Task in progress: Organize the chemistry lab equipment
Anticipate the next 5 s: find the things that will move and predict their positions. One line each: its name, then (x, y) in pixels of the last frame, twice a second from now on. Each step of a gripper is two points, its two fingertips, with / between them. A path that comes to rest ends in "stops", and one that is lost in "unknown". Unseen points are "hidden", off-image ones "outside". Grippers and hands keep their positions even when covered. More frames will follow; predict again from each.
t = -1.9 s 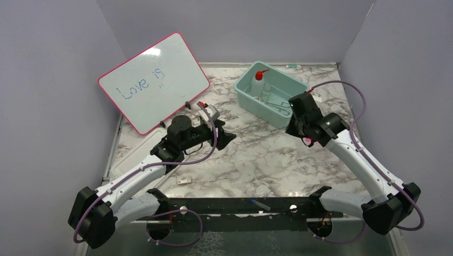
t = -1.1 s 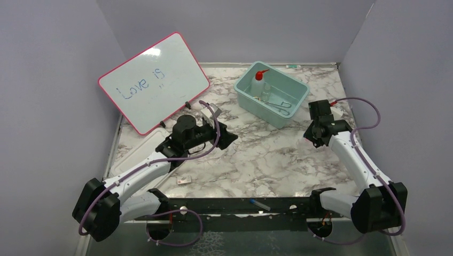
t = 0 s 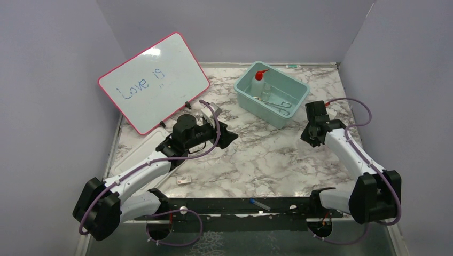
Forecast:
blue-capped test tube: (260, 205) (260, 205) (260, 205) (260, 205) (260, 205) (258, 204) (250, 157) (243, 120) (240, 122) (239, 125) (239, 127)
robot's left gripper: (229, 126)/(238, 135) (229, 126)/(238, 135) (221, 123)/(232, 128) (201, 115)/(215, 115) (198, 116)/(212, 115) (198, 117)/(212, 116) (210, 122)/(223, 124) (234, 123)/(240, 128) (239, 127)/(241, 129) stops
robot's right gripper: (306, 140)/(308, 141) (304, 135)/(312, 139) (282, 139)/(292, 141) (256, 194)/(264, 189) (253, 205)/(257, 201) (254, 200)/(255, 198) (249, 141)/(251, 140) (243, 117)/(244, 117) (240, 118)/(242, 119) (239, 121)/(243, 122) (237, 126)/(243, 127)

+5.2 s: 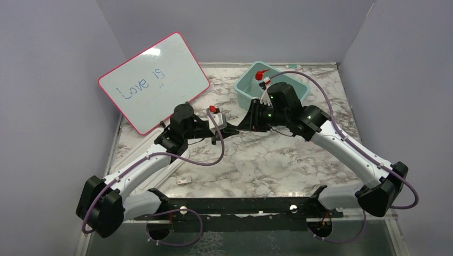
blue-capped test tube: (239, 129) hidden hidden hidden hidden hidden hidden hidden hidden hidden (306, 145)
robot's left gripper: (240, 131)/(240, 131) (233, 121)/(238, 133) (219, 129)/(228, 136) (219, 130)/(228, 136) (219, 130)/(228, 136) (219, 130)/(228, 136) (220, 128)/(229, 135) (203, 119)/(215, 121) (173, 119)/(186, 114) (157, 102)/(172, 96) (157, 104)/(173, 98)
robot's right gripper: (238, 127)/(242, 128) (248, 125)/(250, 125) (297, 140)/(299, 141) (309, 142)/(311, 143) (307, 142)/(309, 143) (306, 143)/(309, 145) (305, 140)/(311, 143) (289, 123)/(296, 126) (227, 141)/(235, 139) (183, 148)/(191, 144) (180, 149)/(185, 146)

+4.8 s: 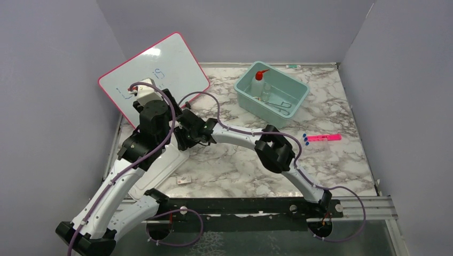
white plastic lid: (149, 163) (149, 163) (157, 161) (194, 145) (197, 146) (199, 143) (202, 140) (203, 139) (205, 140) (210, 140) (212, 137)
robot's left gripper: (157, 104)/(173, 98) (157, 104)/(173, 99) (160, 107)/(176, 103) (166, 113)/(182, 109) (168, 124)/(185, 119) (171, 131)/(187, 125) (174, 133)/(190, 128) (180, 127)/(195, 123) (182, 126)/(197, 123) (180, 132)/(196, 127) (178, 143)/(192, 133)
robot's right gripper: (179, 149)/(186, 145) (182, 152)/(188, 148) (193, 152)/(197, 150) (222, 149)/(226, 148) (219, 136)/(225, 134) (220, 125)/(227, 123) (224, 122)/(231, 120) (232, 135)/(239, 134) (235, 140)/(239, 140) (243, 144)/(246, 144) (245, 145)/(247, 145)

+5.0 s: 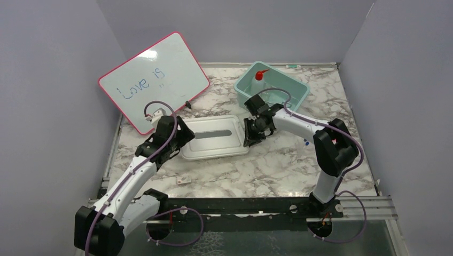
white plastic lid: (212, 137) (211, 132) (209, 127) (214, 89) (251, 70) (274, 74) (276, 77) (277, 84) (275, 88) (275, 88) (272, 85)
robot's left gripper: (178, 142)/(192, 132) (188, 145)/(196, 137) (192, 129)/(194, 127) (193, 87)/(195, 86) (232, 59)/(233, 58) (258, 63)/(259, 61) (255, 64)/(256, 63) (255, 74)/(255, 72) (241, 83)/(248, 75) (224, 82)/(234, 75) (221, 79)/(232, 73)
robot's right gripper: (245, 145)/(247, 145) (241, 147)/(243, 147) (240, 140)/(247, 141) (258, 75)/(267, 77) (295, 64)/(302, 70) (303, 78)/(312, 84) (301, 85)/(309, 90) (306, 91)/(311, 94) (307, 89)/(311, 91) stops

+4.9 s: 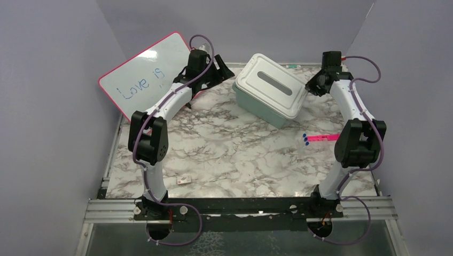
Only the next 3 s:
robot's left gripper: (222, 80)/(233, 74) (220, 79)/(230, 74) (226, 80)/(236, 76) (229, 86)/(235, 83) (226, 80)/(235, 78) (191, 77)/(211, 75) (175, 98)/(197, 98)
robot's right gripper: (306, 88)/(308, 90) (306, 87)/(308, 90) (302, 85)/(306, 89) (302, 85)/(306, 89) (303, 80)/(308, 83) (319, 94)/(328, 99) (330, 122)/(340, 129)

